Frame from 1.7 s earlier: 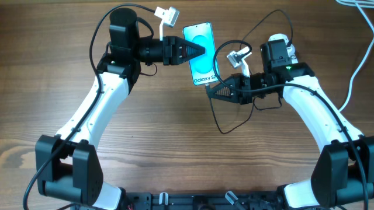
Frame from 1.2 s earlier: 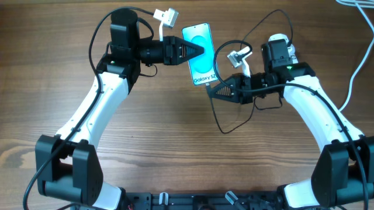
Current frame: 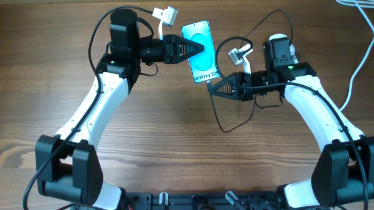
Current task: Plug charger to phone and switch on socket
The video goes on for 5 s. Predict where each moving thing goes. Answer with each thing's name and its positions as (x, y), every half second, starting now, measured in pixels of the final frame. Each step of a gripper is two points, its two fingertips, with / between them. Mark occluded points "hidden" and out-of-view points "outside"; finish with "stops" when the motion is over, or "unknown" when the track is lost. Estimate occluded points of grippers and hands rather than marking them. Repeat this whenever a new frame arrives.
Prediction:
smartphone with turquoise screen: (200, 52) (200, 50) (199, 49) (200, 52) (197, 51) (196, 50) (198, 52) (199, 56) (206, 63) (194, 69) (202, 82)
black charging cable: (247, 76) (247, 74) (247, 73) (247, 74) (247, 73) (247, 72) (247, 73) (247, 75) (248, 78) (247, 80) (251, 85)
robot's left gripper: (202, 49)/(203, 49) (202, 46)/(202, 46) (202, 47)/(202, 47) (206, 55)/(206, 56) (195, 46)/(195, 46) (201, 49)/(201, 49) (200, 51)/(200, 51) (200, 55)/(200, 55) (208, 61)/(208, 61) (195, 67)/(195, 67) (203, 81)/(203, 80)
robot's right gripper: (210, 91)/(210, 90) (209, 88)/(209, 88) (208, 86)/(208, 86) (208, 85)/(208, 83) (210, 92)/(211, 89) (204, 92)/(204, 92) (202, 92)/(202, 91) (201, 92)/(201, 92) (204, 95)/(206, 93) (211, 83)/(227, 80) (216, 86)/(235, 85)

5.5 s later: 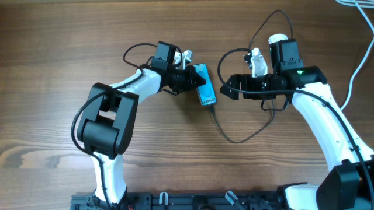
smartphone with turquoise screen: (205, 85) (206, 84) (205, 83) (204, 83) (200, 88) (198, 91) (199, 91) (201, 91) (203, 90) stops
black charging cable: (254, 85) (254, 84) (254, 83) (252, 83) (248, 86) (246, 88) (248, 88) (249, 88) (251, 88) stops
robot's left gripper: (204, 83)/(205, 83) (203, 81)/(203, 81) (203, 81)/(203, 81) (197, 80)/(198, 79) (199, 88)/(200, 88) (199, 89)/(203, 87) (198, 90)/(202, 87) (197, 90)/(201, 87) (193, 89)/(196, 87) (191, 90)/(195, 87) (161, 93)/(170, 89)
robot's right gripper: (223, 90)/(245, 91) (232, 88)/(257, 93) (232, 88)/(257, 94) (234, 89)/(260, 95) stops

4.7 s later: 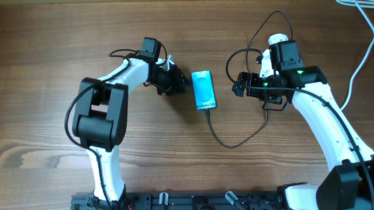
robot's left gripper: (184, 90)/(190, 86) (149, 84)/(159, 80) (119, 94)/(134, 90) (87, 114)/(123, 102) (86, 115)/(123, 103) (84, 123)/(112, 107) (89, 121)/(110, 108) (91, 118)/(118, 110) stops
robot's right gripper: (234, 89)/(260, 94) (236, 89)/(262, 94) (236, 88)/(263, 94) (237, 86)/(263, 91) (237, 86)/(263, 91) (237, 86)/(263, 91) (237, 86)/(263, 91) (237, 86)/(263, 91) (237, 86)/(263, 91) (235, 78)/(261, 85) (246, 77)/(271, 90)

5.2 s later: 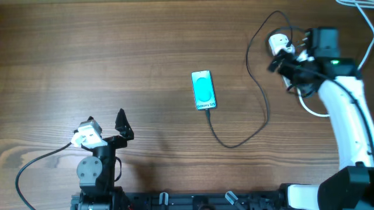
robot's right gripper: (273, 65)/(297, 81) (296, 59)/(302, 63) (297, 56)/(298, 57) (296, 56)/(296, 56) (296, 54)/(296, 55) (295, 55)/(295, 55) (293, 56)/(294, 57) (291, 65)/(291, 65) (325, 58)/(325, 58) (317, 108)/(355, 126) (314, 108)/(353, 126)

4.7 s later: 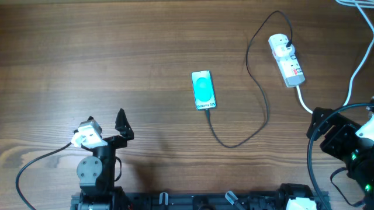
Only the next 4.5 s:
robot's right gripper: (316, 110)/(354, 129) (308, 89)/(345, 101) (280, 103)/(311, 98) (276, 105)/(304, 108) (276, 105)/(305, 107) stops

